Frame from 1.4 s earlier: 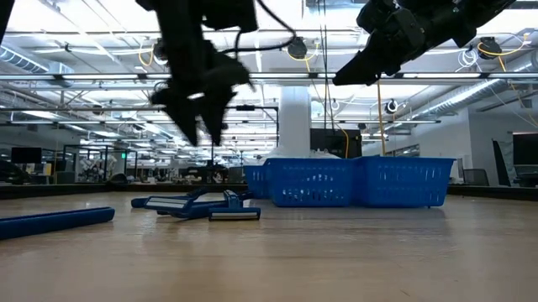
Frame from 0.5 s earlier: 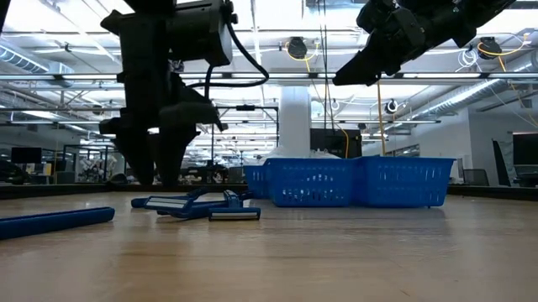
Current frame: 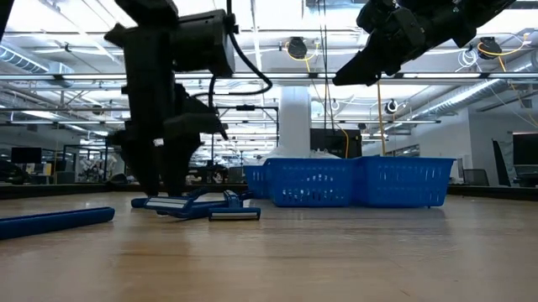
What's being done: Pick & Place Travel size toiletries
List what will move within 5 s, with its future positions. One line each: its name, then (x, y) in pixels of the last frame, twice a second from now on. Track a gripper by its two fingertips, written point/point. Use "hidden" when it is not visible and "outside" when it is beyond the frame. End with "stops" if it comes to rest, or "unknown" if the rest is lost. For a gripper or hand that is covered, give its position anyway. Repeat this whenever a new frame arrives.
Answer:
blue disposable razor: (170, 200) (207, 149) (243, 98) (280, 46) (295, 56) (296, 57) (329, 78) (369, 105) (402, 132) hidden hidden
robot's left gripper: (153, 197)/(172, 199) (134, 219)/(147, 221) (160, 195)/(161, 195) (274, 59)/(274, 59) (291, 69)/(292, 69) (292, 69)/(293, 68) (291, 69)/(294, 66) (258, 95)/(268, 93) (249, 110)/(260, 108) (248, 110)/(260, 109) (251, 116)/(262, 110)
robot's right gripper: (342, 76)/(339, 81) (342, 75)/(339, 81) (342, 75)/(339, 81) (323, 70)/(320, 77) (305, 56)/(301, 64) (303, 52)/(300, 58) (302, 59)/(302, 59) (347, 79)/(347, 79) (400, 126)/(399, 127) (403, 121)/(400, 127) (375, 92)/(368, 102)

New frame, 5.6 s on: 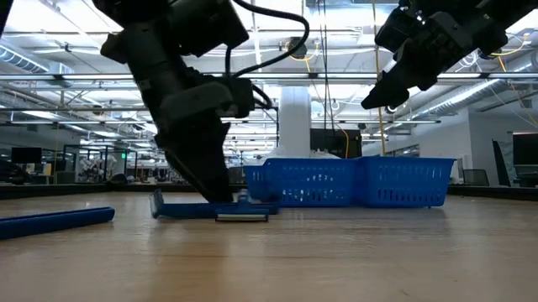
blue disposable razor: (208, 206) (189, 199) (180, 205) (174, 205) (172, 169) (220, 96) (297, 33) (313, 47) (321, 60) (334, 74) (367, 96)
robot's left gripper: (207, 212)/(212, 213) (198, 205)/(203, 204) (197, 187)/(201, 185) (165, 228)/(167, 234) (152, 224)/(152, 224) (230, 84)/(230, 83) (315, 30)/(315, 30) (321, 57)/(322, 56) (322, 63)/(323, 61) (297, 72)/(307, 68) (253, 120)/(266, 120)
robot's right gripper: (374, 91)/(367, 101) (374, 91)/(367, 101) (375, 92)/(368, 102) (375, 92)/(368, 102) (375, 92)/(368, 102) (354, 70)/(349, 81) (337, 39)/(330, 52) (330, 39)/(324, 52) (327, 45)/(326, 46) (327, 59)/(327, 59) (381, 94)/(381, 95)

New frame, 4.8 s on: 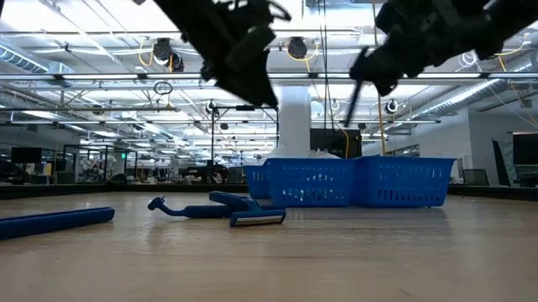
blue disposable razor: (356, 87) (385, 110) (414, 133) hidden hidden hidden hidden hidden hidden hidden hidden
blue disposable razor: (247, 208) (247, 208) (247, 208) (247, 208) (247, 208) (247, 208) (247, 208) (254, 207) (272, 202) (269, 102) (305, 15)
robot's left gripper: (265, 103)/(278, 103) (253, 122)/(265, 122) (253, 122)/(266, 121) (253, 122)/(266, 121) (253, 122)/(266, 121) (255, 134)/(259, 130) (244, 149)/(227, 153) (238, 195)/(220, 204) (223, 210)/(219, 212) (206, 157)/(204, 157) (307, 5)/(307, 5)
robot's right gripper: (351, 70)/(351, 71) (397, 111)/(397, 112) (403, 114)/(401, 116) (399, 103)/(391, 115) (389, 112)/(387, 122) (387, 110)/(385, 119) (386, 109)/(384, 118) (382, 105)/(380, 114) (382, 105)/(380, 114) (382, 105)/(380, 114) (357, 73)/(353, 84)

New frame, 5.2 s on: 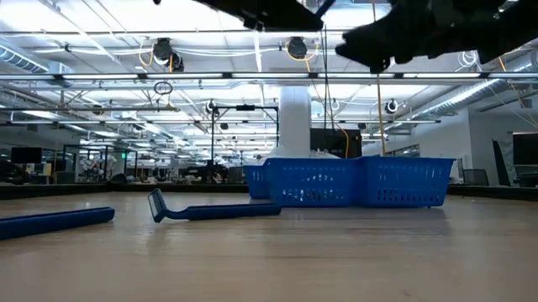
blue disposable razor: (329, 2) (342, 16) (348, 21) (351, 23) (353, 61) (391, 123) hidden hidden hidden hidden hidden
blue disposable razor: (214, 211) (214, 211) (214, 211) (214, 211) (214, 211) (214, 211) (214, 211) (214, 211) (214, 211) (199, 208) (180, 205)
robot's left gripper: (321, 19)/(321, 19) (335, 50)/(335, 50) (336, 51)/(336, 50) (336, 50)/(339, 46) (309, 65)/(322, 61) (230, 105)/(244, 112) (224, 117)/(236, 120) (225, 141)/(233, 132) (205, 192)/(209, 180) (185, 222)/(190, 223) (139, 220)/(144, 229)
robot's right gripper: (347, 47)/(341, 57) (348, 21)/(340, 34) (346, 18)/(342, 25) (344, 26)/(344, 27) (343, 61)/(343, 61) (385, 122)/(385, 123) (391, 122)/(387, 129) (390, 117)/(383, 128) stops

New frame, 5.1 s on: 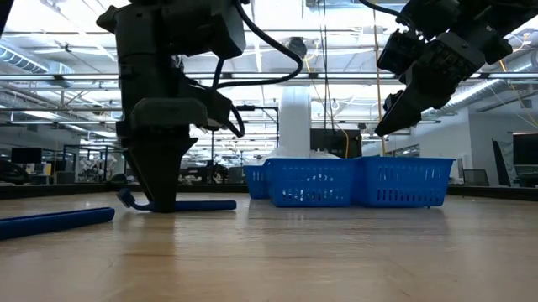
blue disposable razor: (177, 204) (177, 204) (212, 112) (298, 34) (339, 38) (342, 47) (341, 48) (348, 64) (370, 93) (398, 132) hidden
robot's left gripper: (137, 222)/(141, 230) (149, 228)/(149, 229) (206, 125)/(206, 125) (292, 43)/(293, 43) (335, 47)/(335, 47) (341, 52)/(342, 52) (341, 53)/(342, 53) (309, 55)/(323, 45) (215, 112)/(231, 117) (189, 145)/(202, 149) (191, 146)/(203, 150)
robot's right gripper: (389, 116)/(381, 126) (389, 116)/(381, 126) (385, 113)/(378, 124) (347, 55)/(340, 69) (353, 26)/(343, 41) (347, 32)/(338, 46) (340, 40)/(340, 40) (341, 52)/(341, 52) (360, 80)/(360, 81) (389, 118)/(389, 119) (395, 115)/(390, 125)

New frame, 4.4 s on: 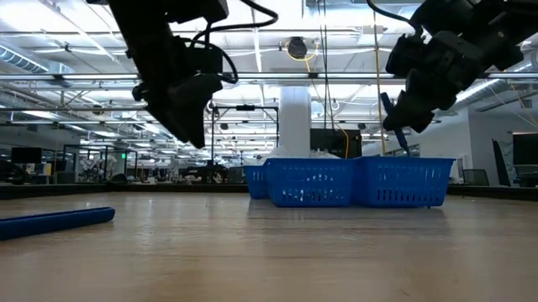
blue disposable razor: (42, 223) (42, 223) (42, 223) (42, 223) (27, 209) (29, 204) (26, 203) (19, 203) (28, 202) (33, 202) (33, 203)
robot's left gripper: (191, 142)/(205, 146) (191, 145)/(204, 149) (173, 160)/(184, 157) (69, 186)/(65, 150) (57, 230)/(37, 224) (107, 173)/(96, 181) outside outside outside (7, 179)/(1, 180) outside
robot's right gripper: (387, 119)/(387, 119) (398, 119)/(394, 127) (378, 90)/(371, 106) stops

